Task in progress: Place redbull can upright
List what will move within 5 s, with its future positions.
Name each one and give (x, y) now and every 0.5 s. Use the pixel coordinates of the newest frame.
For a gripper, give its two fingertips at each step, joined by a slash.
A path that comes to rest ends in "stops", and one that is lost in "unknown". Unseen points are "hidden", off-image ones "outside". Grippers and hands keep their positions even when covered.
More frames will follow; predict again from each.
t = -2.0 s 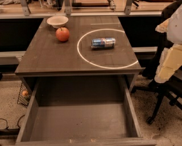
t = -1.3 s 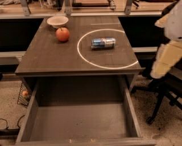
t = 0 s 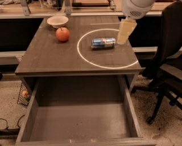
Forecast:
robot gripper with yellow fingers: (120, 42)/(123, 3) (122, 39)/(126, 2) (121, 35)/(125, 1) (119, 36)/(123, 1) (114, 40)/(114, 3) (107, 44)/(104, 5) (102, 47)/(96, 9) (104, 51)/(95, 16) (106, 55)/(95, 25) (104, 52)/(96, 29) (103, 49)/(97, 34)

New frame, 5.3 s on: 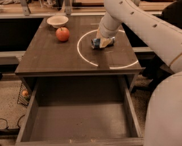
blue and silver Red Bull can: (103, 42) (103, 42) (104, 41) (106, 37) (112, 30) (116, 25) (111, 25) (106, 27) (102, 29) (103, 31) (104, 33)
robot gripper with yellow fingers: (102, 47)/(98, 37) (101, 47)/(97, 37) (102, 45)/(98, 35) (104, 41)/(102, 30) (110, 34)/(107, 23) (113, 29)/(111, 18) (108, 29)/(108, 17) (103, 31)/(105, 18) (99, 32)/(102, 20) (101, 32)/(105, 22) (102, 34)/(106, 25)

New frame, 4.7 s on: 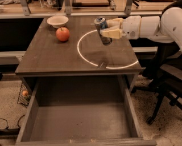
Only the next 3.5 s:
blue and silver Red Bull can: (103, 31) (104, 34) (104, 35) (104, 35) (104, 37) (103, 38) stops
robot gripper with yellow fingers: (101, 33)/(105, 22) (102, 35)/(106, 26) (103, 36)/(107, 28) (102, 36)/(107, 28) (102, 38)/(107, 31) (102, 40)/(107, 32) (102, 42)/(107, 34) (102, 42)/(107, 34)

